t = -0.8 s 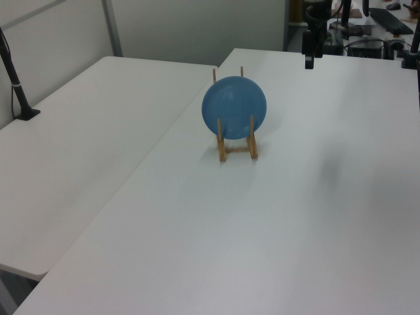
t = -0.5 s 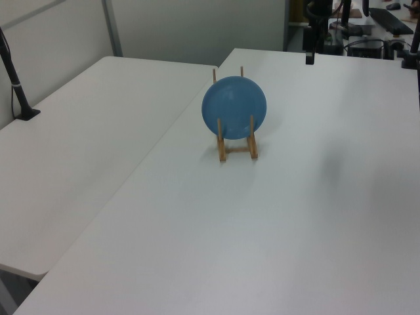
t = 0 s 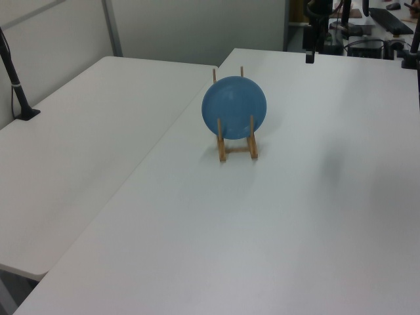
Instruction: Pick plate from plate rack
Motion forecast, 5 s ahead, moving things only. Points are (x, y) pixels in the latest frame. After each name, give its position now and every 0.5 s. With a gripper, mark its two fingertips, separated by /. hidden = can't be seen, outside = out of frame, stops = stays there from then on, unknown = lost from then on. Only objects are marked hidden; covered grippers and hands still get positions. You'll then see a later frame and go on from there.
blue plate: (234, 108) (234, 108) (234, 108) (234, 108) (234, 106) (233, 104) (231, 94) (231, 77) (259, 77) (294, 100) (312, 119)
gripper: (319, 52)/(310, 63) (310, 48)/(302, 61) (272, 48)/(266, 65) (240, 66)/(236, 83) (238, 71)/(237, 80) (236, 73)/(236, 75) (234, 66)/(234, 68) (237, 43)/(236, 45) (273, 54)/(272, 54) (315, 76)/(315, 76) (312, 106)/(312, 107)

